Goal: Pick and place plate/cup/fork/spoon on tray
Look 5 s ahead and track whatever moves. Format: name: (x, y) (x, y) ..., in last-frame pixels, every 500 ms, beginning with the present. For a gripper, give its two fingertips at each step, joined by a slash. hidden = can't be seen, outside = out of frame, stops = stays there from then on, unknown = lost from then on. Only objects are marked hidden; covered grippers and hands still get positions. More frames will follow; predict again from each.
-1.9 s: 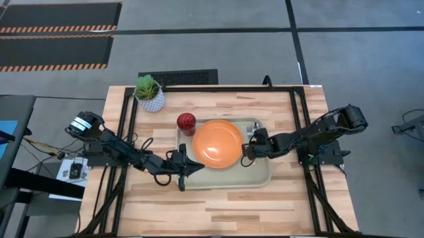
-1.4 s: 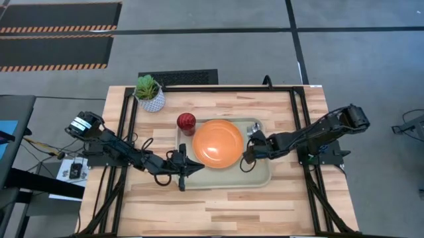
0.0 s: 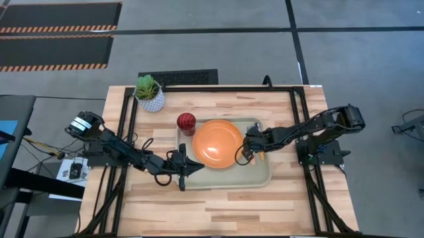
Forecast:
robot's left gripper: (204, 166)/(204, 166) (204, 166)/(204, 166) (204, 166)/(204, 166) (204, 166)/(204, 166) (204, 166)/(204, 166) (204, 166)/(204, 166) (204, 166)/(204, 166) (204, 166)/(204, 166) (196, 167)/(196, 167) (192, 169)/(192, 169) (192, 170)/(192, 170)
robot's right gripper: (252, 145)/(252, 144) (254, 150)/(255, 150) (252, 149)/(253, 148) (250, 149)/(250, 149) (252, 143)/(252, 143) (250, 138)/(250, 138) (248, 140)/(248, 139) (247, 139)/(248, 139) (256, 160)/(256, 160) (262, 176)/(262, 175) (261, 182)/(261, 182)

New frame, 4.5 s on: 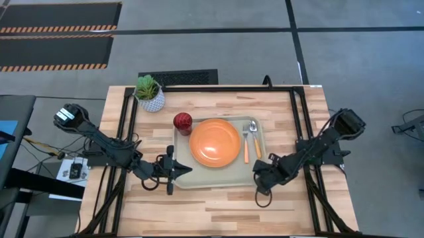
robot's left gripper: (192, 169)/(192, 169) (192, 170)/(192, 170) (187, 168)/(187, 168) (184, 154)/(184, 154) (174, 144)/(174, 144) (168, 138)/(168, 138) (166, 133)/(166, 133) stops
robot's right gripper: (262, 176)/(262, 175) (261, 182)/(261, 182) (248, 175)/(248, 175) (239, 150)/(239, 150) (253, 137)/(253, 137) (265, 132)/(265, 132) (266, 127)/(266, 127) stops

